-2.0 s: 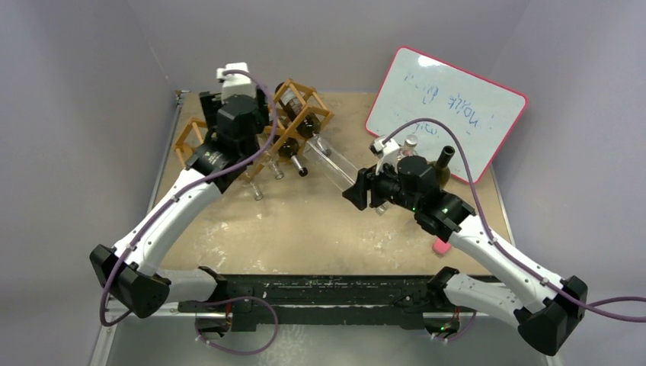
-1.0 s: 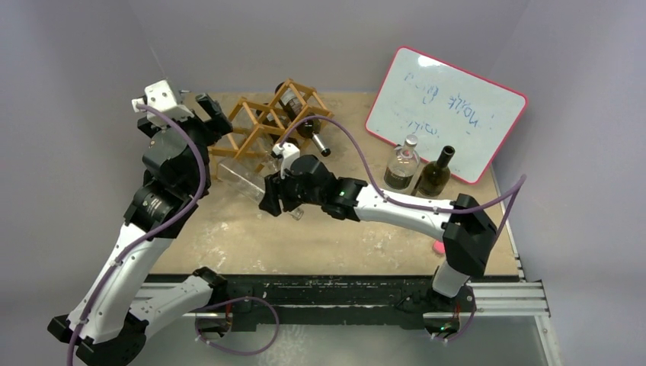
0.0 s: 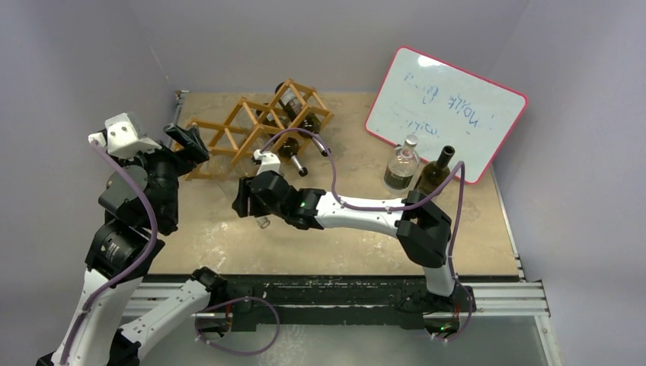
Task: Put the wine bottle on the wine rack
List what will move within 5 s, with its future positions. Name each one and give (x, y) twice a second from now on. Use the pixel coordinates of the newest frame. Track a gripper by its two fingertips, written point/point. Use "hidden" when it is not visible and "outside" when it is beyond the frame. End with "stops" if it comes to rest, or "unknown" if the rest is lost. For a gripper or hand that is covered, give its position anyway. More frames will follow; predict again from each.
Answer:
slim clear glass bottle: (239, 194) (229, 185) (223, 174) (219, 164) (216, 162) stops
robot's left gripper: (159, 139)/(195, 125) (158, 145)/(193, 133) (150, 153)/(186, 140) (150, 154)/(187, 142) (153, 153)/(190, 142) (154, 153)/(192, 143) (153, 153)/(191, 143) (148, 153)/(185, 142) (157, 152)/(193, 141) (217, 161)/(250, 158) (233, 158)/(265, 157)
robot's right gripper: (235, 205)/(252, 202) (222, 196)/(239, 193) (211, 180)/(229, 179) (211, 172)/(228, 173) (210, 171)/(227, 171) (207, 174)/(225, 174) (206, 170)/(231, 170) (210, 146)/(235, 146) (266, 128)/(295, 128) (353, 117)/(382, 123) (387, 137)/(415, 144)

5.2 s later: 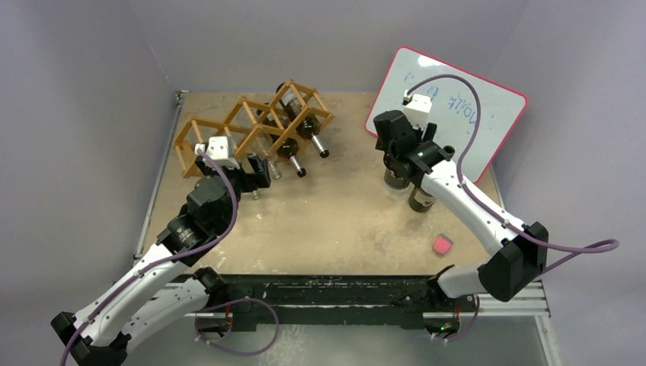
wide clear glass bottle: (402, 166) (402, 166) (400, 165) (392, 164) (377, 164) (359, 167) (351, 173) (345, 182) (341, 187) stops
robot's left gripper: (233, 158)/(265, 157) (233, 158)/(265, 157) (233, 159)/(265, 157) (232, 159)/(264, 157) (233, 160)/(265, 158) (237, 162)/(269, 160) (244, 157)/(275, 157) stops
robot's right gripper: (392, 137)/(419, 144) (408, 132)/(419, 136) (396, 134)/(412, 137) (397, 137)/(407, 139) (371, 135)/(381, 135) (365, 150)/(376, 151) (356, 176)/(366, 176) (352, 206)/(362, 206) (349, 225)/(358, 223) (343, 224)/(355, 222) (337, 219)/(350, 218)

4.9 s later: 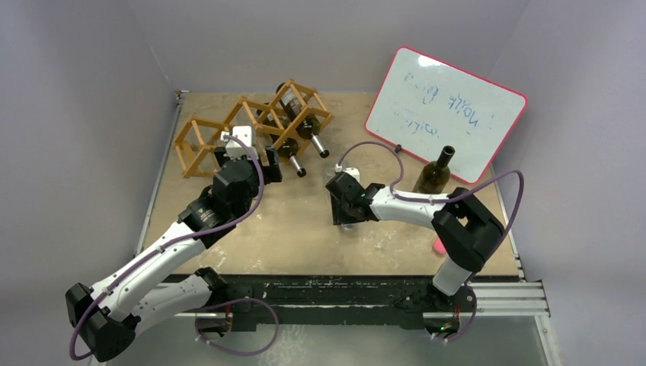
wide clear glass bottle: (341, 187) (341, 186) (346, 183) (357, 176) (366, 153) (325, 116) (290, 94) (281, 90) (273, 100) stops
robot's left gripper: (245, 156)/(276, 155) (244, 156)/(275, 155) (244, 156)/(275, 155) (241, 156)/(273, 155) (208, 147)/(241, 138) (180, 159)/(209, 141) (162, 163)/(193, 143) (159, 162)/(191, 144) (166, 160)/(199, 144) stops
robot's right gripper: (337, 220)/(350, 218) (338, 215)/(347, 214) (348, 217)/(357, 215) (359, 214)/(368, 212) (363, 195)/(373, 194) (325, 155)/(335, 152) (295, 129)/(304, 127) (284, 127)/(292, 126) (279, 135)/(287, 134) (279, 136)/(287, 135) (278, 134)/(292, 131)

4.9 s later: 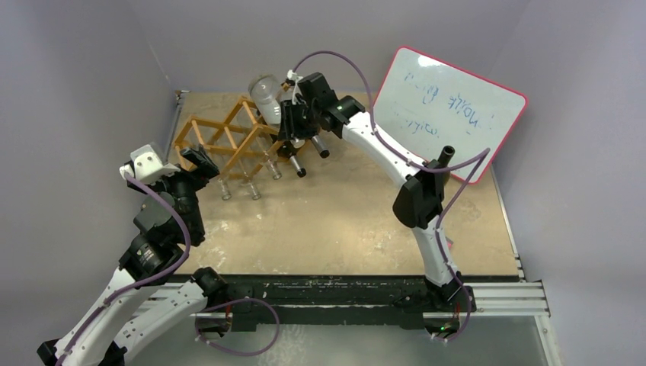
green wine bottle with cream label: (431, 183) (431, 183) (431, 183) (431, 183) (431, 183) (426, 182) (408, 177) (381, 180) (355, 191) (346, 193) (337, 194)
robot's left gripper: (167, 160)/(200, 144) (167, 160)/(200, 144) (170, 159)/(204, 144) (196, 151)/(230, 143) (210, 149)/(243, 143) (213, 149)/(247, 143) (228, 148)/(263, 147) (282, 158)/(309, 169) (318, 183)/(340, 202) (324, 180)/(346, 202) (327, 182)/(347, 206)
robot's right gripper: (280, 138)/(290, 136) (277, 114)/(296, 111) (315, 103)/(338, 99) (399, 130)/(428, 135) (436, 139)/(464, 151) (437, 153)/(446, 156) (423, 149)/(434, 151) (388, 151)/(398, 149) (367, 159)/(374, 157) (362, 163)/(368, 161) (359, 161)/(364, 159)

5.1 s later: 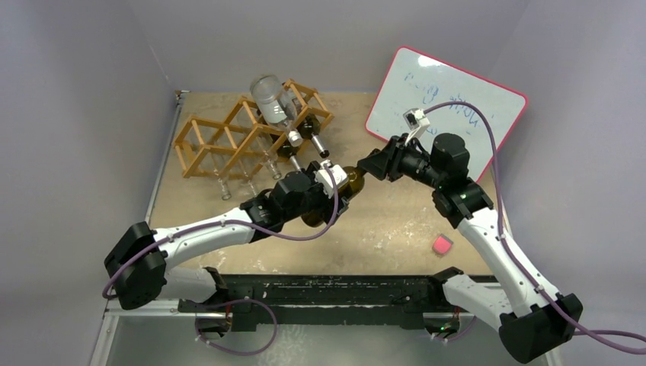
green wine bottle with cream label: (335, 194) (333, 199) (330, 204) (326, 207) (312, 197) (303, 188) (302, 191) (301, 190) (312, 184) (319, 167) (319, 145)
robot's left gripper: (328, 182)/(346, 206) (326, 191)/(339, 212) (318, 189)/(330, 212) (310, 191)/(313, 216) (301, 173)/(298, 195) (294, 161)/(292, 183) (294, 166)/(292, 187) (294, 166)/(291, 188) (294, 158)/(294, 186) (280, 148)/(293, 178) (234, 121)/(276, 139)
robot's right gripper: (359, 161)/(364, 159) (358, 162)/(363, 160) (357, 167)/(367, 161) (365, 169)/(381, 153) (359, 193)/(372, 173) (343, 212)/(353, 191) (334, 225)/(342, 206) (335, 219)/(338, 211) (344, 213)/(348, 205) (350, 204)/(356, 197) (346, 187)/(353, 181)

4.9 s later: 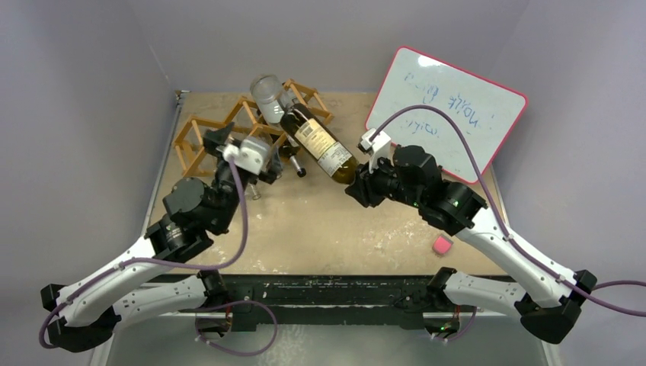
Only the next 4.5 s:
green wine bottle with cream label: (322, 147) (304, 135) (258, 139) (233, 98) (230, 108) (228, 119) (226, 130) stops
robot's left gripper: (237, 122)/(278, 142) (219, 131)/(261, 138) (181, 138)/(220, 141) (165, 147)/(204, 147) (160, 149)/(198, 148) (156, 151)/(189, 141) (149, 153)/(180, 137) (153, 152)/(186, 139) (151, 156)/(188, 143) (168, 165)/(208, 156)
robot's right gripper: (347, 188)/(353, 181) (323, 180)/(330, 175) (279, 182)/(286, 177) (246, 143)/(253, 141) (239, 157)/(247, 157) (233, 159)/(241, 160) (231, 164)/(240, 166) (223, 160)/(242, 162) (233, 137)/(258, 136) (316, 138)/(350, 136)

